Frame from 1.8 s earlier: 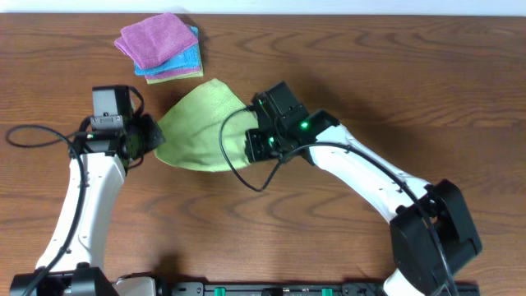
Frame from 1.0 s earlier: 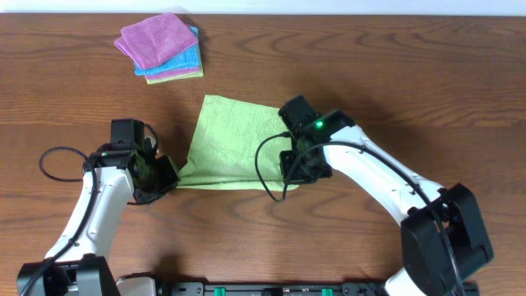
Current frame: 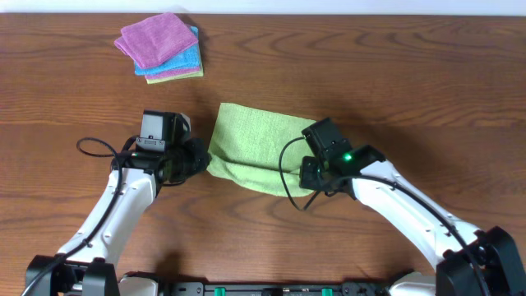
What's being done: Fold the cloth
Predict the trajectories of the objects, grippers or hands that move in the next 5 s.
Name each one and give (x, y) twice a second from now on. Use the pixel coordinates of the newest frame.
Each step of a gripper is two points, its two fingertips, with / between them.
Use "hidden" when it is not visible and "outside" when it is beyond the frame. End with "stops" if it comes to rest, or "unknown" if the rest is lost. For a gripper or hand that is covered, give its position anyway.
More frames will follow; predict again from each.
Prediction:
light green cloth: (261, 150) (265, 138) (268, 134) (271, 130) (276, 128) stops
robot's left gripper: (209, 156)/(210, 156) (204, 127)/(205, 127) (209, 116)/(210, 115) (215, 113)/(215, 113) (222, 115)/(223, 115) (218, 120)/(219, 120) (211, 121)/(224, 116) (206, 120)/(224, 113) (215, 120)/(232, 114) (229, 117)/(239, 114) (219, 125)/(236, 120)
robot's right gripper: (310, 176)/(310, 176) (317, 151)/(317, 151) (320, 138)/(320, 138) (326, 131)/(326, 131) (332, 122)/(332, 122) (325, 120)/(345, 127) (328, 116)/(352, 124) (322, 123)/(350, 136) (328, 133)/(353, 151) stops

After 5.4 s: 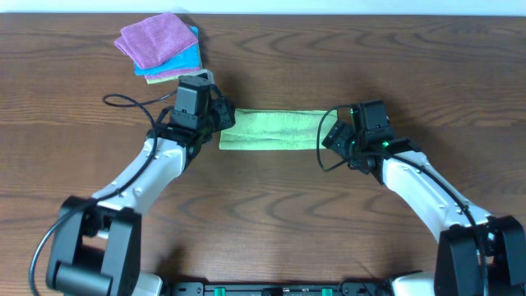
light green cloth: (278, 130) (278, 130) (278, 130) (278, 130) (277, 130) (272, 130) (261, 131) (253, 130) (247, 129) (242, 130) (242, 130)
robot's left gripper: (221, 110)/(233, 106) (235, 123)/(236, 123) (234, 128)/(234, 128) (234, 129)/(234, 129) (234, 129)/(234, 129) (234, 129)/(234, 129) (234, 129)/(234, 129) (233, 128)/(234, 128) (214, 118)/(215, 117) (189, 116)/(190, 116) (179, 117)/(179, 116)
robot's right gripper: (328, 134)/(351, 152) (326, 129)/(350, 147) (319, 126)/(340, 142) (318, 125)/(335, 139) (320, 123)/(322, 124) (315, 115)/(315, 115) (283, 116)/(283, 116) (275, 112)/(275, 112) (253, 117)/(253, 117) (235, 115)/(235, 115) (234, 118)/(234, 118)

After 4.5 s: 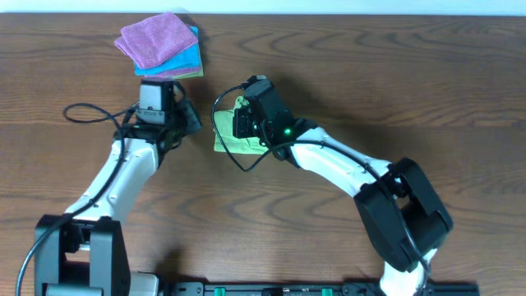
robot's left gripper: (189, 116)/(190, 116) (179, 117)/(179, 116) (179, 117)/(179, 117) (179, 117)/(179, 117) (178, 117)/(178, 117) (164, 115)/(164, 115) (155, 111)/(159, 108) (152, 127)/(179, 108) (180, 147)/(209, 127) (200, 158)/(225, 134) (213, 153)/(232, 127)
robot's right gripper: (235, 115)/(235, 115) (234, 118)/(234, 118) (228, 121)/(228, 121) (216, 128)/(229, 126) (204, 137)/(224, 133) (200, 146)/(221, 142) (199, 138)/(228, 132) (257, 123)/(292, 113) (323, 183)/(363, 167) (349, 210)/(389, 204) (352, 208)/(392, 205)

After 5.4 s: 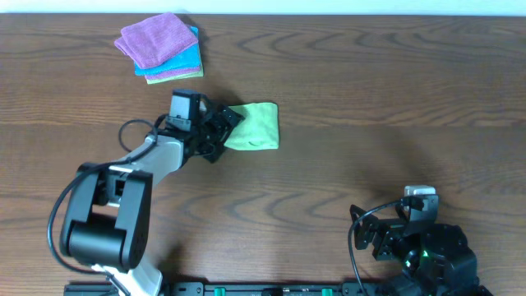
light green cloth: (251, 127) (261, 119) (260, 99) (231, 36) (186, 19) (174, 21) (170, 27) (164, 29) stops
robot's left gripper: (229, 144)/(245, 119) (245, 131)/(245, 130) (249, 94)/(249, 94) (212, 28)/(212, 28) (170, 15)/(171, 14) (150, 9)/(151, 9) (160, 33)/(160, 32) (149, 42)/(154, 36) (141, 52)/(157, 35) (119, 48)/(146, 24) (127, 69)/(159, 48)

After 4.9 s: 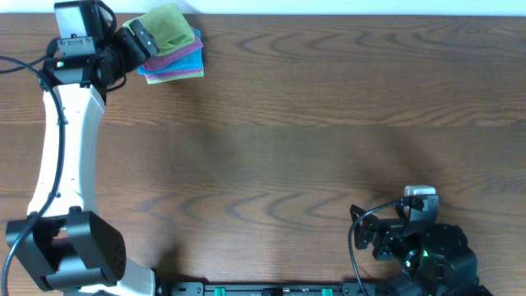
robot's left gripper: (122, 62)/(154, 40) (145, 82)/(178, 62) (178, 108)/(216, 96) (145, 139)/(186, 130) (134, 180)/(178, 180) (128, 196)/(171, 196) (122, 208)/(166, 207) (127, 213)/(169, 210) stops
robot's right gripper: (352, 207)/(392, 205) (352, 207)/(392, 205) (352, 207)/(392, 205) (352, 208)/(392, 205) (352, 208)/(392, 205) (352, 208)/(393, 205) (352, 208)/(393, 205) (352, 208)/(393, 205) (352, 208)/(393, 205) (362, 203)/(404, 205) (373, 199)/(416, 202)

